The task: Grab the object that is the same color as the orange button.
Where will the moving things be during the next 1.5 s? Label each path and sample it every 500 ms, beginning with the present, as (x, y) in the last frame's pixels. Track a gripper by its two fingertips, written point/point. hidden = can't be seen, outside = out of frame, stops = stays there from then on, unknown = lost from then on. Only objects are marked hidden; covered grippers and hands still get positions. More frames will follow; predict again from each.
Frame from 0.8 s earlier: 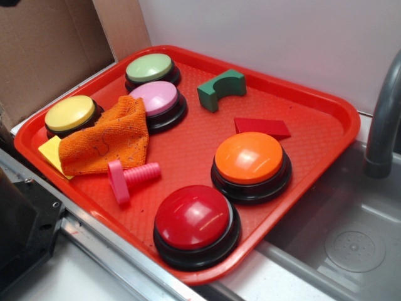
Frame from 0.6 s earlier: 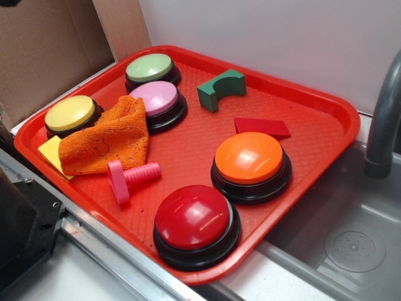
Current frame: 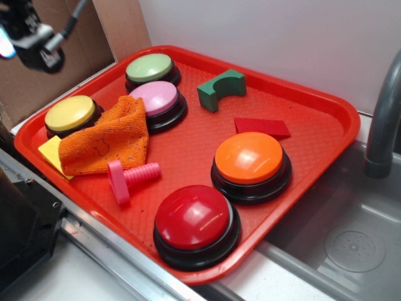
robot's right gripper: (9, 54)/(48, 63) (45, 114)/(86, 124) (81, 147)/(122, 159) (85, 154)/(109, 162)

